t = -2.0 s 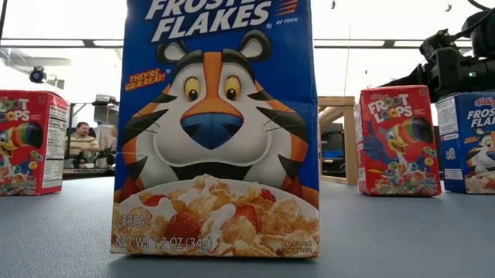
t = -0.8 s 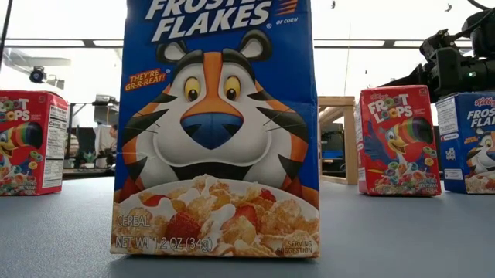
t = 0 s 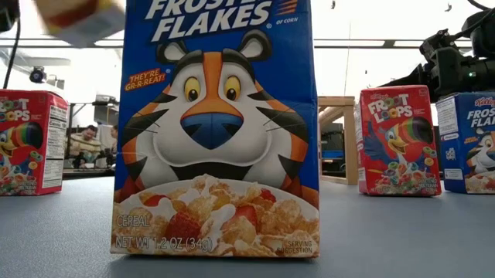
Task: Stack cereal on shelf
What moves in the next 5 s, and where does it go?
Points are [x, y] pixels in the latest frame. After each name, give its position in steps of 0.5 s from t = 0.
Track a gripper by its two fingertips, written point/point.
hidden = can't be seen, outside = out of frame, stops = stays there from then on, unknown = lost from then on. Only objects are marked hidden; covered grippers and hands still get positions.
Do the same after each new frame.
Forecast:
robot's left gripper: outside outside [159, 11]/[153, 1] [164, 33]/[161, 26] [169, 43]/[167, 37] [165, 63]/[164, 58] [177, 61]/[175, 55] [182, 69]/[179, 64] [186, 73]/[183, 69] [183, 77]/[180, 72] [175, 71]/[172, 66]

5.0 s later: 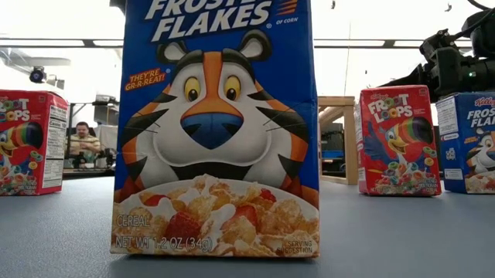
robot's left gripper: [175, 71]/[172, 66] [153, 36]/[149, 28] [129, 19]/[117, 2] [153, 36]/[138, 18] [198, 64]/[186, 48] [214, 50]/[200, 29] [205, 51]/[192, 29] [203, 67]/[189, 46] [215, 101]/[200, 75] [228, 111]/[216, 85] [227, 120]/[220, 103]

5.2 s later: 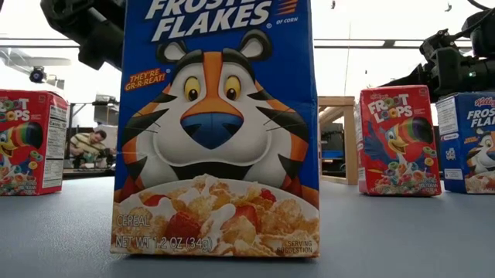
robot's left gripper: [228, 119]/[222, 104] [230, 111]/[227, 102] [219, 76]/[215, 67] [189, 28]/[182, 17] [174, 14]/[167, 4] [164, 16]/[160, 9] [170, 23]/[166, 19] [176, 49]/[172, 46] [180, 53]/[176, 49] [186, 56]/[181, 51] [185, 48]/[180, 43]

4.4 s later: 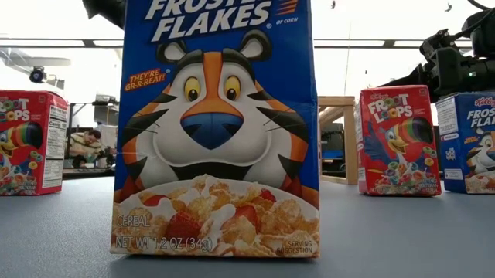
robot's left gripper: [185, 54]/[180, 49] [185, 51]/[180, 45] [185, 45]/[181, 41] [189, 42]/[185, 38] [193, 47]/[190, 43] [194, 47]/[190, 43] [191, 42]/[185, 35] [168, 19]/[162, 11] [135, 13]/[127, 3] outside outside

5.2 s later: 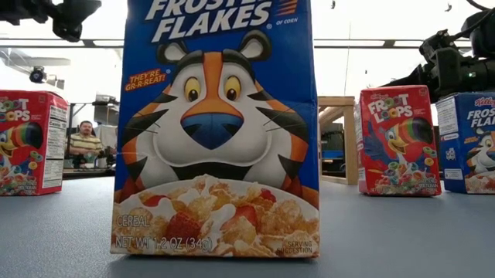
robot's left gripper: [100, 5]/outside [123, 15]/outside [125, 7]/outside [127, 10]/outside [136, 21]/[123, 4] [139, 20]/[126, 3] [138, 20]/[125, 3] [138, 20]/[125, 3] [139, 23]/[126, 5] [142, 28]/[129, 11] [143, 29]/[129, 12]
robot's right gripper: [378, 95]/[378, 95] [378, 95]/[378, 95] [378, 95]/[378, 95] [378, 95]/[378, 95] [377, 97]/[377, 97] [374, 79]/[374, 79] [376, 42]/[376, 43] outside/[371, 6] [391, 30]/[387, 38] [441, 50]/[425, 69] [464, 66]/[444, 83]

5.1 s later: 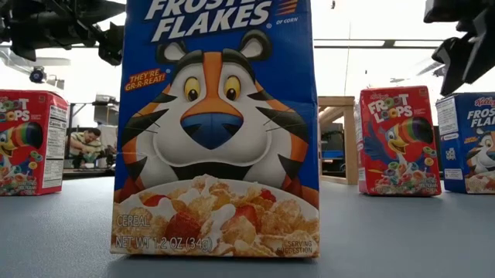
blue Frosted Flakes box: [475, 143] [473, 143] [472, 139] [443, 110] [376, 56] [308, 2] hidden hidden hidden hidden hidden
robot's left gripper: [143, 29]/[129, 12] [143, 29]/[129, 12] [143, 29]/[129, 12] [143, 30]/[129, 13] [143, 31]/[130, 14] [143, 29]/[130, 13] [143, 29]/[130, 12] [143, 36]/[130, 19] [144, 37]/[131, 19] [145, 39]/[133, 21] [148, 43]/[136, 26]
robot's right gripper: [471, 69]/[449, 86] outside/[470, 108] [493, 97]/[477, 105] [483, 65]/[469, 77] outside/[417, 8] outside [279, 32]/[279, 33] [265, 61]/[265, 62] [265, 73]/[265, 75] [261, 78]/[261, 81] [256, 73]/[255, 75]

